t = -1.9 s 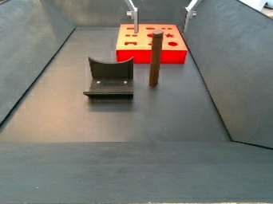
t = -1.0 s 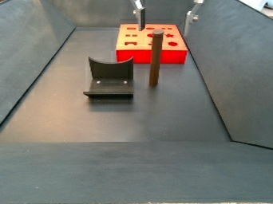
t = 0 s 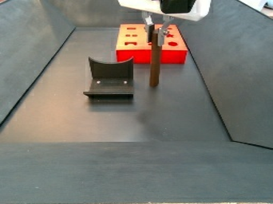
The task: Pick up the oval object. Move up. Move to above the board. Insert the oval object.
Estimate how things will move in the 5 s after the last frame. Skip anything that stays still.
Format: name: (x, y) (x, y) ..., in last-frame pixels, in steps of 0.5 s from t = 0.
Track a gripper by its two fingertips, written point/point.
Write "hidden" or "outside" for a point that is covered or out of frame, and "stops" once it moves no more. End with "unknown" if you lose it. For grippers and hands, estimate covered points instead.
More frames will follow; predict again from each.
brown oval peg: (156, 58) (156, 59) (155, 58) (156, 49) (164, 34) (188, 22) (210, 11) (189, 5) hidden hidden hidden
gripper: (147, 41)/(164, 46) (149, 41)/(162, 45) (148, 41)/(161, 45) (149, 33)/(162, 36) (156, 13)/(171, 17) outside outside outside outside outside outside

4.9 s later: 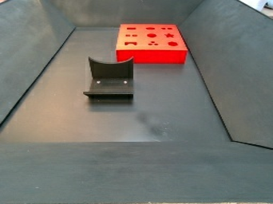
brown oval peg: hidden (161, 3) (162, 4) (159, 5) (156, 6) (153, 6) (151, 7) (150, 9) (151, 11) (151, 13) (151, 16)
gripper: outside outside outside outside outside outside outside outside outside outside/(150, 0) (149, 7)/(150, 9)

